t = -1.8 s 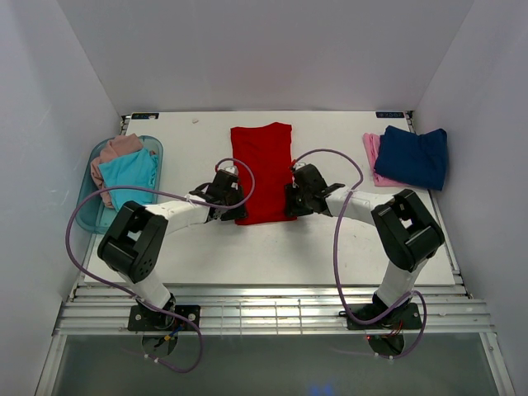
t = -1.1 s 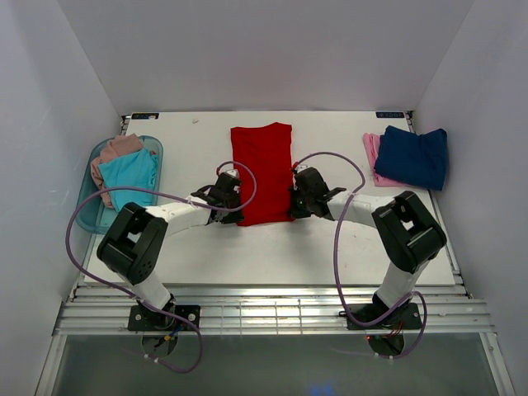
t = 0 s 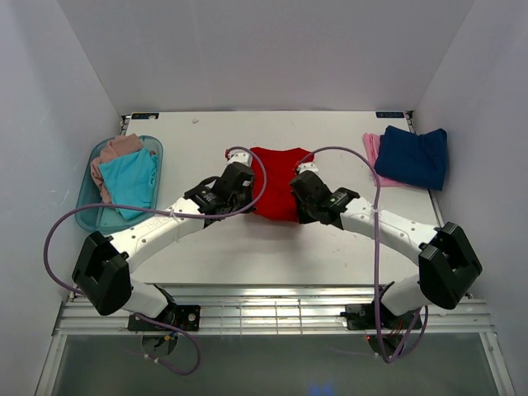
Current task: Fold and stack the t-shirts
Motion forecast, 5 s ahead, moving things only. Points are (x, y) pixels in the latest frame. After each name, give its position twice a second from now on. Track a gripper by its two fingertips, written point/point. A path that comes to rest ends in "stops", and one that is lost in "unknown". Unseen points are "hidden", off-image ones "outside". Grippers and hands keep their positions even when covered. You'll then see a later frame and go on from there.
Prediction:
red t-shirt: (276, 184) (276, 175) (277, 166) (278, 150) (280, 142) (280, 142) (281, 142) (282, 142) (284, 166) (281, 194) (281, 196)
robot's left gripper: (252, 202)/(252, 202) (250, 186)/(250, 186) (251, 170)/(251, 170) (256, 142)/(256, 142) (231, 123)/(251, 118) (245, 133)/(263, 129) (252, 148)/(269, 144) (254, 154)/(269, 151) (253, 178)/(268, 177) (245, 206)/(262, 206) (243, 199)/(260, 200)
robot's right gripper: (303, 214)/(303, 214) (300, 182)/(300, 182) (300, 170)/(300, 170) (300, 142)/(300, 142) (301, 119)/(318, 117) (293, 123)/(308, 122) (293, 149)/(307, 148) (295, 153)/(306, 153) (297, 180)/(308, 179) (295, 208)/(308, 207) (300, 199)/(314, 196)

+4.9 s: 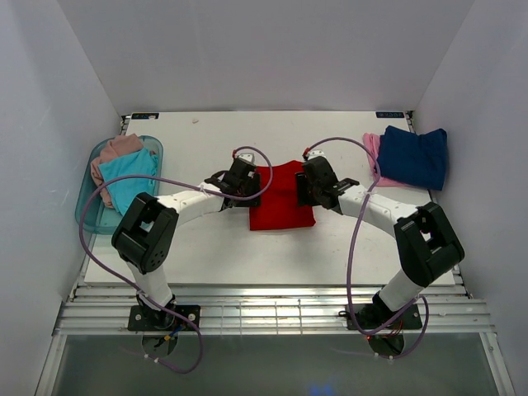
red t-shirt: (281, 196) (281, 196) (281, 196) (281, 196) (280, 194) (278, 189) (278, 174) (276, 161) stops
robot's left gripper: (242, 201)/(259, 201) (247, 190)/(263, 190) (249, 193)/(264, 193) (252, 192)/(264, 192) (257, 192)/(257, 192) (253, 177)/(253, 177) (254, 162)/(254, 162) (230, 152)/(250, 148) (244, 142)/(264, 138) (258, 154)/(276, 151) (257, 165)/(275, 163)
robot's right gripper: (300, 199)/(314, 197) (301, 196)/(314, 194) (299, 195)/(312, 192) (299, 188)/(303, 188) (299, 188)/(300, 188) (296, 176)/(297, 176) (293, 154)/(293, 153) (289, 145)/(302, 142) (292, 144)/(313, 140) (300, 154)/(320, 151) (298, 159)/(315, 159)

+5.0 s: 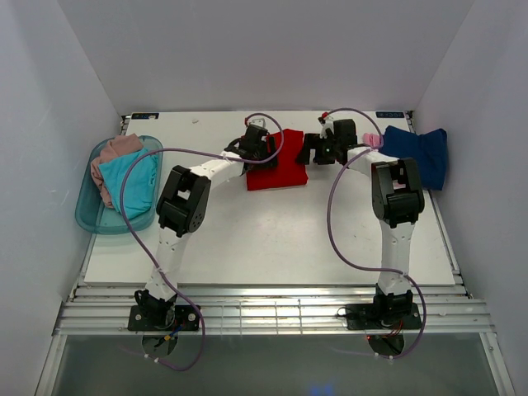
red t-shirt: (276, 160) (276, 159) (275, 159) (273, 158) (279, 160) (311, 158) (343, 154) (376, 144) (395, 139) (401, 143) (403, 147)
robot's left gripper: (257, 165)/(275, 163) (257, 164)/(275, 162) (257, 165)/(275, 163) (256, 166)/(274, 163) (251, 172)/(269, 169) (242, 174)/(261, 170) (240, 185)/(259, 182) (239, 193)/(257, 189) (239, 194)/(258, 190) (239, 194)/(258, 190) (237, 198)/(256, 195)
robot's right gripper: (297, 160)/(314, 160) (292, 160)/(307, 160) (277, 164)/(291, 162) (281, 161)/(285, 161) (285, 162)/(286, 162) (323, 159)/(324, 158) (352, 141)/(354, 140) (379, 130)/(381, 130) (404, 120)/(406, 120) (416, 136)/(418, 136) (423, 142)/(425, 142)

